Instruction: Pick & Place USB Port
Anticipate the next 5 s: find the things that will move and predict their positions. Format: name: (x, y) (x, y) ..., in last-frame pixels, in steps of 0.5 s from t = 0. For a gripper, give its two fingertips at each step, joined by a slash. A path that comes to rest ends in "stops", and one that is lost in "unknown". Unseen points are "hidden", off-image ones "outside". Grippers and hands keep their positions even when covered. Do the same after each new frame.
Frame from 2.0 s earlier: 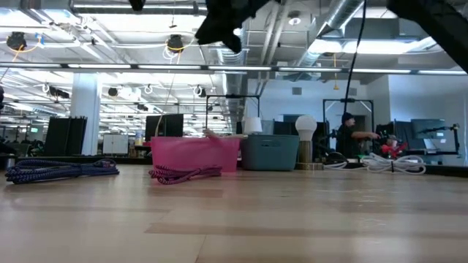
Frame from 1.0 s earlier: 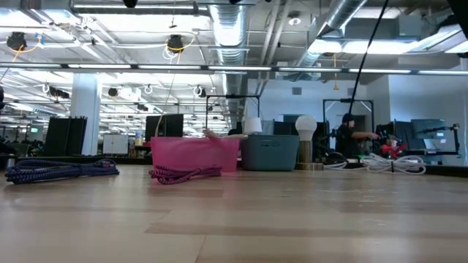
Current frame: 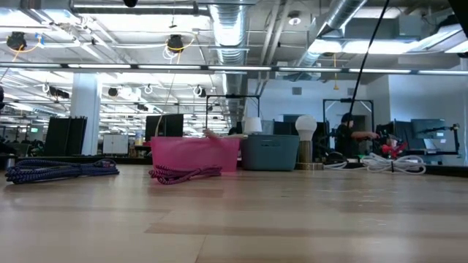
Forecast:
pink braided cable: (184, 175) (184, 175) (184, 175) (184, 175) (184, 175) (184, 175) (184, 175) (184, 175) (184, 174) (184, 173) (189, 155)
robot's left gripper: outside outside outside outside outside (189, 36)/(189, 31) (194, 97)/(199, 82) (193, 134)/(200, 123) (196, 159)/(205, 149) (196, 181)/(206, 172) (204, 177)/(205, 176)

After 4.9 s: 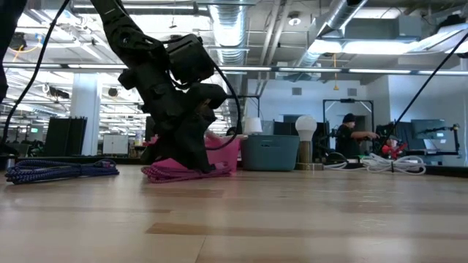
pink braided cable: (185, 172) (206, 86) (220, 54) (242, 69) (256, 95) (257, 113) (254, 121) (258, 128) hidden hidden hidden
robot's left gripper: (201, 179)/(204, 177) (220, 98)/(221, 97) (219, 39)/(219, 38) (251, 57)/(251, 57) (261, 92)/(261, 92) (256, 110)/(256, 110) (256, 116)/(256, 116) (257, 123)/(258, 122) (255, 102)/(259, 97) (226, 7)/(226, 5) (161, 12)/(161, 12)

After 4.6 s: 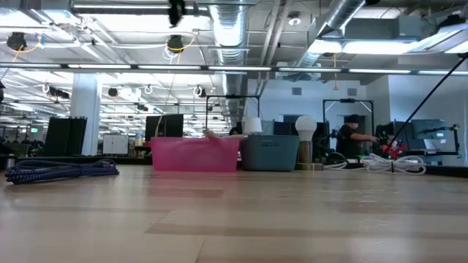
blue braided cable: (61, 170) (61, 170) (61, 170) (61, 170) (61, 170) (61, 170) (61, 171) (61, 171) (67, 158) (109, 98) (168, 44)
robot's left gripper: outside (152, 15)/(152, 15) (123, 43)/(123, 43) (68, 113)/(70, 113) (91, 136)/(104, 133) (89, 162)/(107, 158) (81, 177)/(98, 173) (92, 176)/(100, 174) (97, 174)/(99, 173) (143, 98)/(144, 96) (185, 38)/(186, 36)

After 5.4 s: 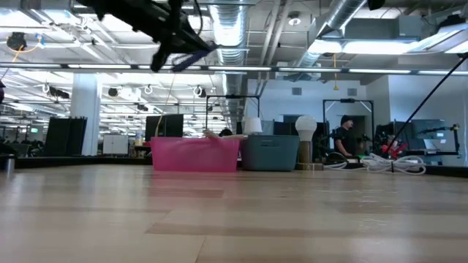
blue braided cable: (195, 57) (223, 75) (252, 92) (265, 110) (257, 120) (257, 124) (258, 128) (258, 131) hidden hidden hidden
robot's left gripper: (207, 52)/(207, 51) (239, 66)/(240, 64) (257, 85)/(258, 84) (272, 103)/(272, 101) (262, 113)/(263, 112) (262, 122)/(263, 121) (261, 124)/(263, 122) (261, 124)/(263, 122) (261, 125)/(267, 120) (267, 73)/(270, 67) (230, 12)/(231, 5)

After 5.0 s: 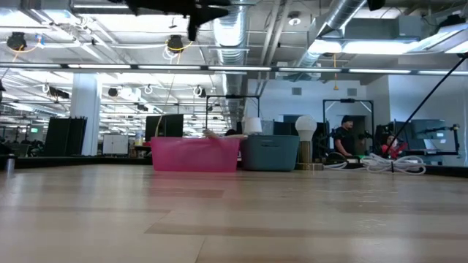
robot's left gripper: (230, 12)/(231, 5) outside outside outside outside outside outside outside outside outside outside

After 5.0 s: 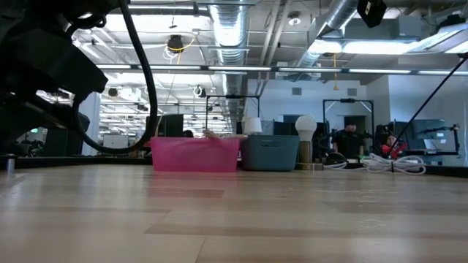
white coiled cord: hidden hidden hidden (70, 87) (184, 69) (202, 89) (208, 117) (212, 131) (211, 135) stops
robot's left gripper: outside outside outside (90, 86)/(89, 85) (174, 59)/(174, 59) (184, 69)/(185, 69) (193, 112)/(193, 112) (194, 128)/(195, 127) (194, 116)/(200, 113) (196, 30)/(197, 26) outside

